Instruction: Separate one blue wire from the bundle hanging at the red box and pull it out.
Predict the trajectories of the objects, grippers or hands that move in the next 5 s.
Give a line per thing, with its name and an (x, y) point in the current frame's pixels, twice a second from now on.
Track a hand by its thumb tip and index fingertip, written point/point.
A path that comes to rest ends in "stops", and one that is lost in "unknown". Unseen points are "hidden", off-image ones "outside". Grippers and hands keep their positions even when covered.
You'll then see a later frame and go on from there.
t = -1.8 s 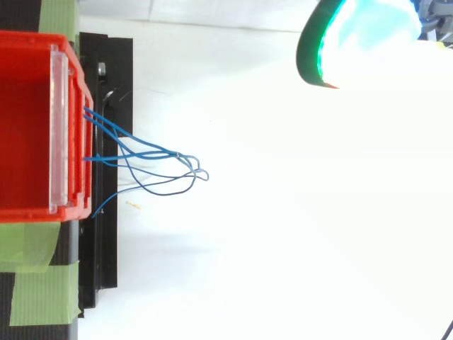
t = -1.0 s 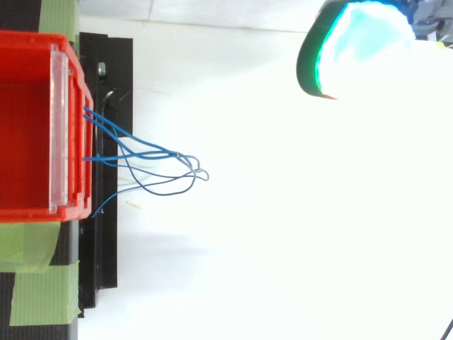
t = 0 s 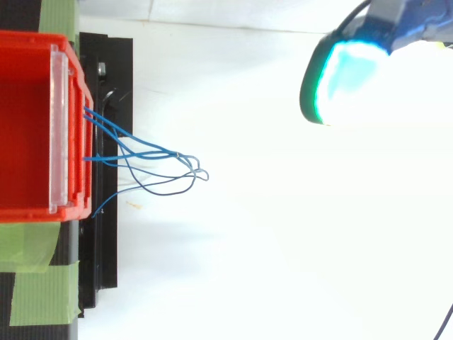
robot hand: (452, 174)/(339, 123) (364, 162)/(289, 107) (275, 150)/(238, 92) (207, 157)/(180, 99) (183, 192)/(154, 125) (176, 208)/(147, 142) (175, 207)/(154, 145) (175, 205)/(162, 149) (174, 204)/(164, 149) (166, 211)/(151, 152) (168, 220)/(151, 166)

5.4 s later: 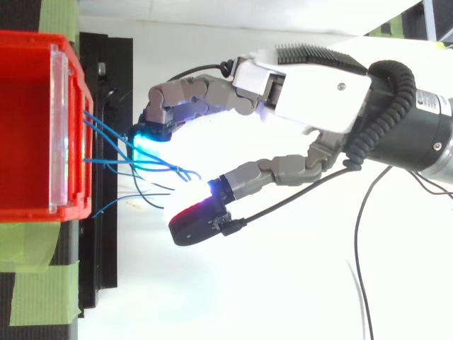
blue wire bundle: (149, 168) (148, 167) (149, 165) (149, 164) (149, 166) (149, 170) (150, 175) (155, 179) (169, 195) (179, 208) (181, 215)
robot hand: (170, 227)/(151, 178) (170, 226)/(152, 177) (170, 218)/(151, 174) (170, 212)/(151, 172) (169, 210)/(149, 173) (166, 211)/(144, 181) (164, 221)/(143, 197) (172, 225)/(149, 200) (188, 245)/(165, 225) (200, 264)/(176, 248) (203, 271)/(178, 257)

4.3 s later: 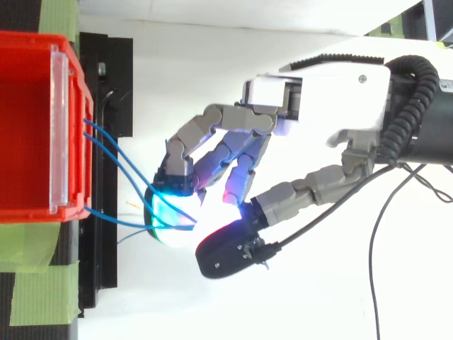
blue wire bundle: (178, 205) (180, 212) (182, 219) (182, 223) (175, 221) (197, 229) (182, 228) (185, 224) (197, 228) (161, 223) (176, 222)
robot hand: (198, 261)/(175, 244) (201, 268)/(177, 253) (205, 275)/(179, 263) (207, 281)/(181, 271) (206, 279)/(181, 272) (207, 280)/(182, 273) (206, 279)/(182, 273) (205, 278)/(182, 272) (203, 274)/(182, 271) (200, 268)/(180, 271) (199, 264)/(177, 273)

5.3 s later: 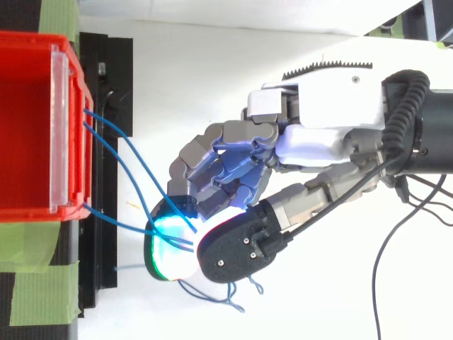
blue wire bundle: (180, 227) (188, 226) (196, 225) (203, 224) (202, 222) (217, 214) (210, 208) (208, 205) (207, 201) (210, 192) (214, 182)
robot hand: (199, 261)/(173, 276) (197, 253)/(171, 277) (195, 245)/(169, 277) (193, 237)/(167, 278) (192, 235)/(167, 278) (192, 233)/(167, 278) (192, 235)/(169, 277) (193, 243)/(172, 276) (196, 243)/(176, 270) (205, 233)/(183, 258) (214, 223)/(192, 244)

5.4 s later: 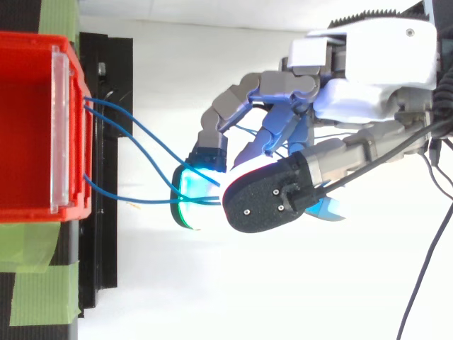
blue wire bundle: (223, 170) (220, 162) (228, 158) (230, 153) (231, 149) stops
robot hand: (224, 212)/(200, 226) (219, 209)/(196, 214) (234, 203)/(210, 208) (243, 197)/(217, 200) (251, 191)/(224, 192) (257, 195)/(230, 191) (263, 207)/(233, 193) (269, 218)/(235, 194) (272, 222)/(238, 196) (272, 221)/(241, 197) (271, 218)/(243, 197)

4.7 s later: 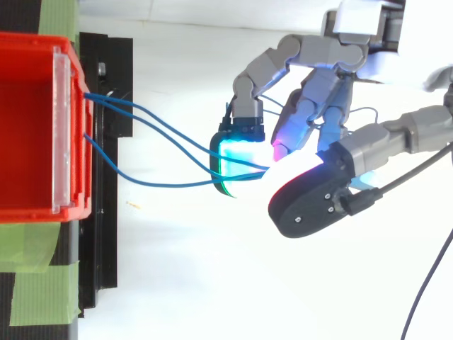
blue wire bundle: (234, 151) (234, 150) (234, 152) (236, 153) (235, 156) (233, 158) stops
robot hand: (272, 220)/(242, 197) (270, 217)/(244, 198) (268, 217)/(247, 199) (268, 224)/(247, 200) (281, 242)/(248, 201) (279, 236)/(245, 201) (273, 230)/(246, 200) (273, 233)/(246, 200) (278, 239)/(246, 201) (278, 238)/(246, 201) (276, 234)/(246, 201)

